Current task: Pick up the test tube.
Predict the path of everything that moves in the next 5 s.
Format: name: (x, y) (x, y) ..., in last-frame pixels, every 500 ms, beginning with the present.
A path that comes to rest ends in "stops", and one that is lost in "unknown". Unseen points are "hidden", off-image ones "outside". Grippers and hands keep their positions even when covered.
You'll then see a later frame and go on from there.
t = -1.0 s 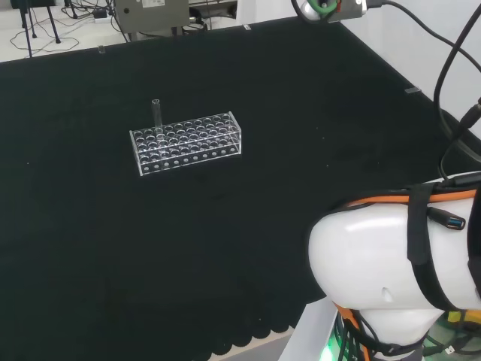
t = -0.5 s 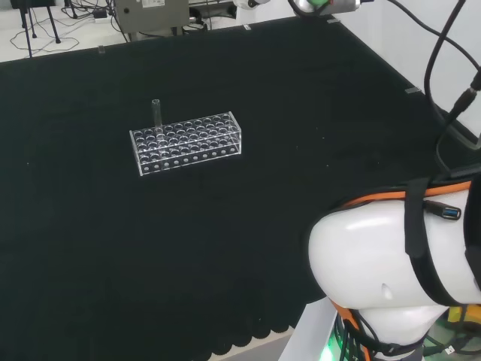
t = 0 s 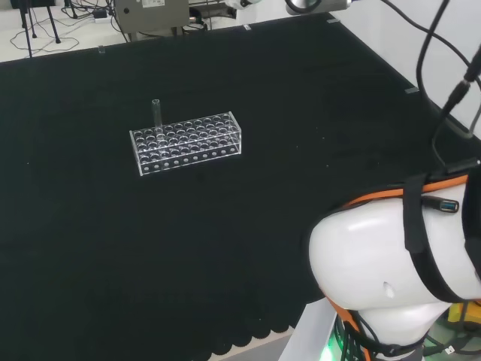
robot's hand: outside outside outside (178, 7) (167, 28) (163, 49) (163, 71) (164, 88) (162, 99) (161, 104) (158, 104)

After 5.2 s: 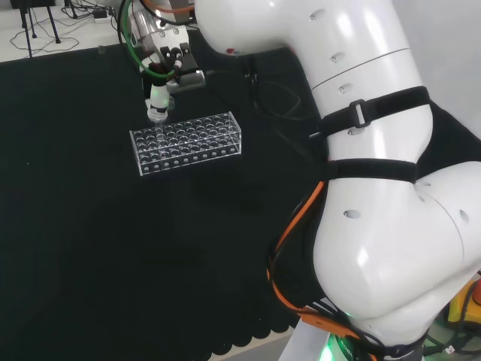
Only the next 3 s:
clear glass test tube: (159, 126) (159, 126) (160, 126) (159, 120) (158, 113) (158, 106) (158, 94)
robot's hand: (160, 110) (157, 103) (163, 114) (165, 107) (163, 98) (160, 87) (161, 77)

